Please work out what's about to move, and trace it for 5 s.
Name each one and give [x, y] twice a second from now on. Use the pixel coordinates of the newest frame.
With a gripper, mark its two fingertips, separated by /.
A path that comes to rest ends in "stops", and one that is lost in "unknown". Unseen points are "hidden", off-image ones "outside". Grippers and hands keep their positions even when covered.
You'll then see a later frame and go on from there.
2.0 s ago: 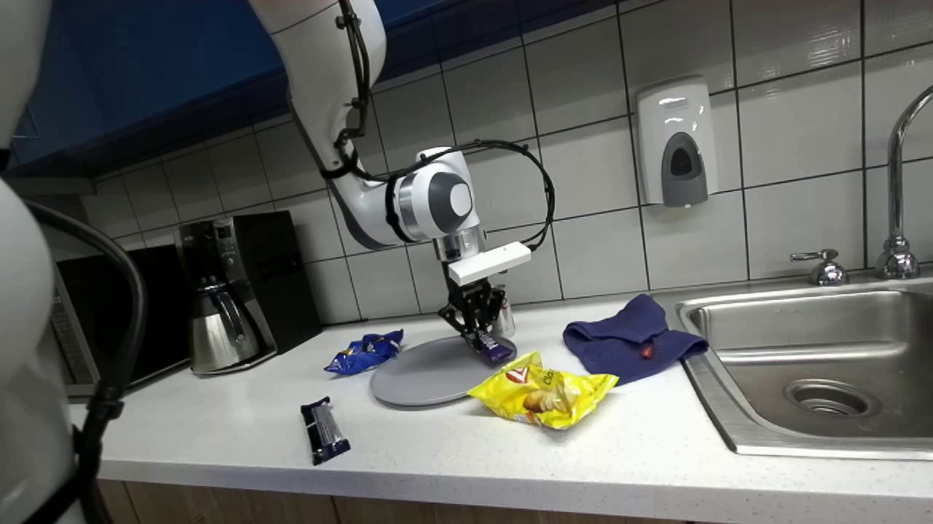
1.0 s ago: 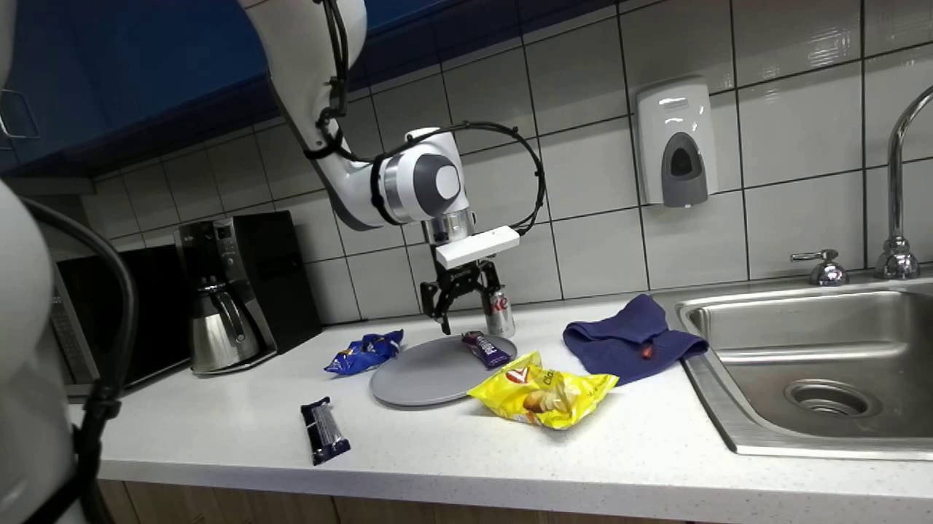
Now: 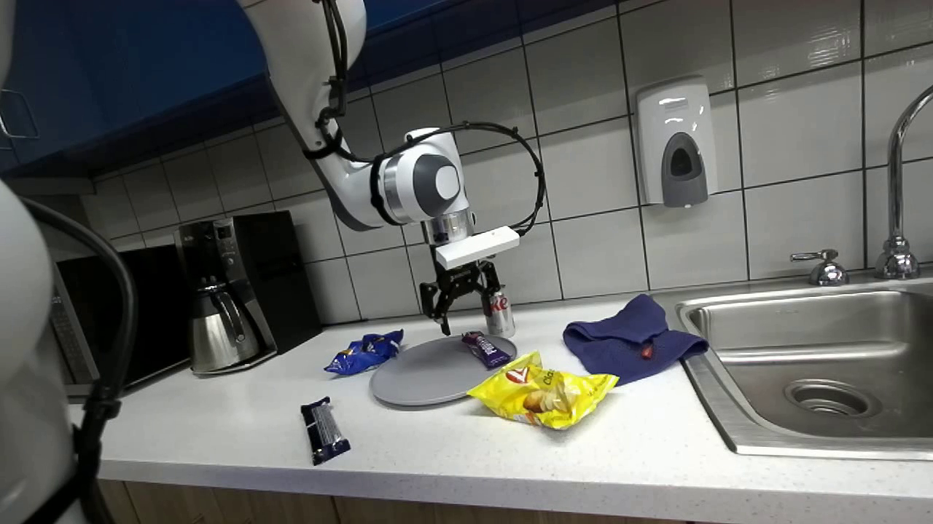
gripper: [486, 316]/[449, 334] [474, 319]/[436, 336] [451, 319]/[410, 336] [437, 324]/[393, 342] [416, 332]/[371, 352] [399, 337]/[352, 357] [400, 345]/[351, 367] [386, 354]/[335, 373] [375, 366]/[322, 385] [366, 375]/[311, 395] [366, 373]/[311, 394]

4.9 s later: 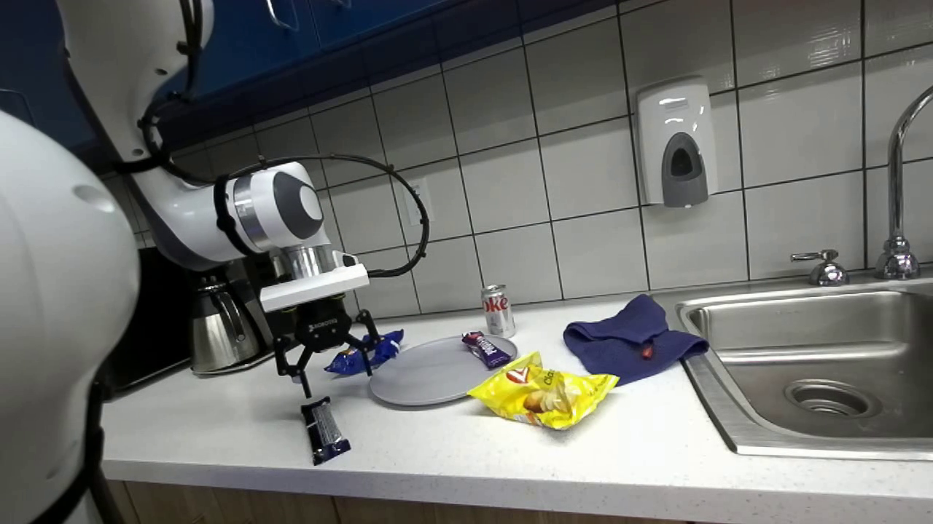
dark blue and silver snack bar: [325, 431] [325, 431] [325, 431] [325, 431] [325, 431] [325, 431] [326, 431] [329, 429] [329, 415] [357, 378] [382, 369]
gripper: [366, 373]/[311, 394] [364, 374]/[309, 394] [346, 380]/[288, 402] [345, 390]/[286, 413] [348, 397]/[289, 421] [355, 405]/[296, 428] [347, 413]/[310, 428] [339, 419]/[320, 426] [340, 405]/[321, 413] [362, 374]/[344, 382] [402, 353]/[385, 360]

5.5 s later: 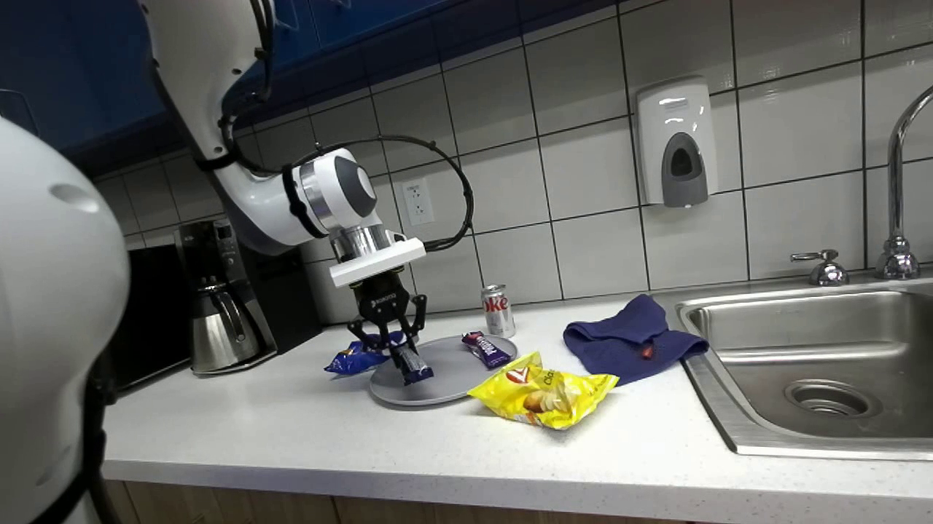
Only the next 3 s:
gripper: [414, 358]/[399, 365] [424, 359]/[410, 366] [429, 365]/[406, 376] [430, 342]/[386, 363] [419, 323]/[370, 346] [406, 315]/[352, 340] [396, 298]/[339, 323]

